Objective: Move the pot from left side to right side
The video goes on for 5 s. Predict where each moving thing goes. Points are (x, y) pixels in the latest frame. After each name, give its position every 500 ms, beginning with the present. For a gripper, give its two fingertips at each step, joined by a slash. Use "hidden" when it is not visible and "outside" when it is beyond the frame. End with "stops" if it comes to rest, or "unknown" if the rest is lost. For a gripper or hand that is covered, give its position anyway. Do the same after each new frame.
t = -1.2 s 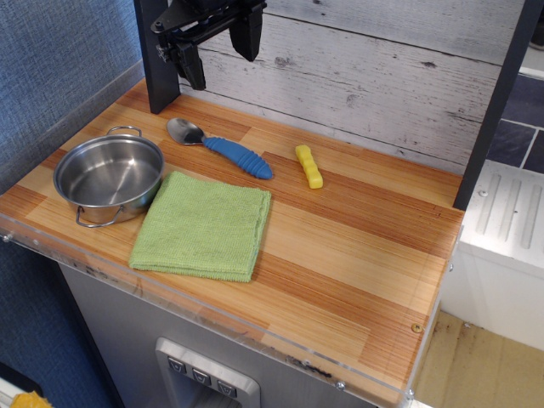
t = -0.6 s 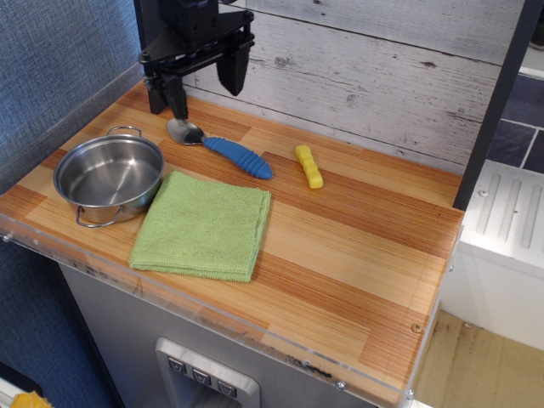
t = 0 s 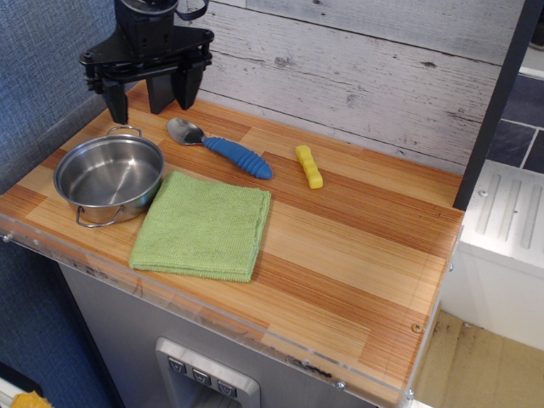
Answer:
steel pot with two handles: (110, 178) (107, 178) (96, 181) (83, 184) (70, 190) (64, 192) (74, 173) (133, 160) (213, 174) (277, 205) (297, 221)
black robot gripper: (122, 124)/(185, 110) (108, 153)/(172, 144) (99, 182)/(162, 172) (104, 191)/(148, 184) (113, 189)/(133, 187) (112, 187)/(125, 186) (122, 164)/(135, 163) (183, 153)/(195, 152) (264, 176)/(277, 175) (327, 213)/(341, 212) (339, 228)/(369, 231)

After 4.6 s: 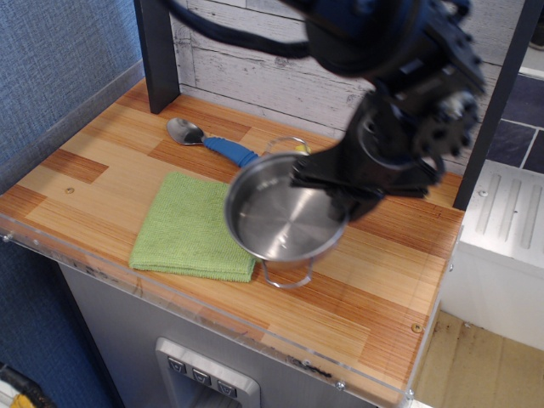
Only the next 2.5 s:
steel pot with two handles: (287, 212) (300, 224) (312, 235) (322, 245) stops
black robot gripper: (337, 221)/(352, 220) (340, 230)/(373, 233) (342, 238)/(394, 246) (344, 240)/(412, 251) (341, 216)/(417, 221) (339, 196)/(422, 196)

